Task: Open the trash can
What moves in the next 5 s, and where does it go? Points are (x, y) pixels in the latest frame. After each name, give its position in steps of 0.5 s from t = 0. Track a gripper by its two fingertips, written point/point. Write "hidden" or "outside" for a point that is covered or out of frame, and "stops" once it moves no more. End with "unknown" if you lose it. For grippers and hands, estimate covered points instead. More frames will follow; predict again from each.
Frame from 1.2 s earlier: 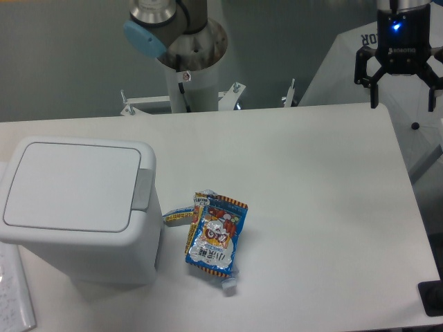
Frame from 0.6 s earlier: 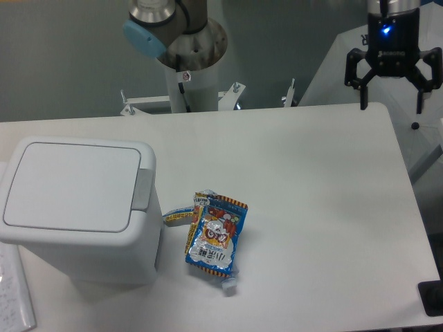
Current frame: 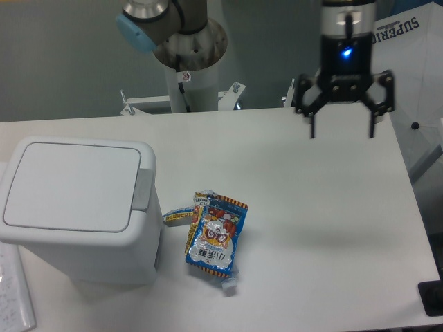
white trash can lid: (72, 187) (72, 187) (72, 187) (72, 187) (72, 187) (72, 187) (72, 187) (72, 187) (46, 174) (13, 160) (12, 160)
gripper: (368, 135)/(314, 136) (309, 157)/(257, 159) (268, 170)/(219, 172) (236, 181)/(187, 183) (222, 186)/(173, 186) (214, 190)/(164, 190) (205, 196)/(156, 195) (200, 197)/(151, 196) (201, 200)/(151, 199) (201, 202)/(152, 201) (247, 193)/(192, 193)

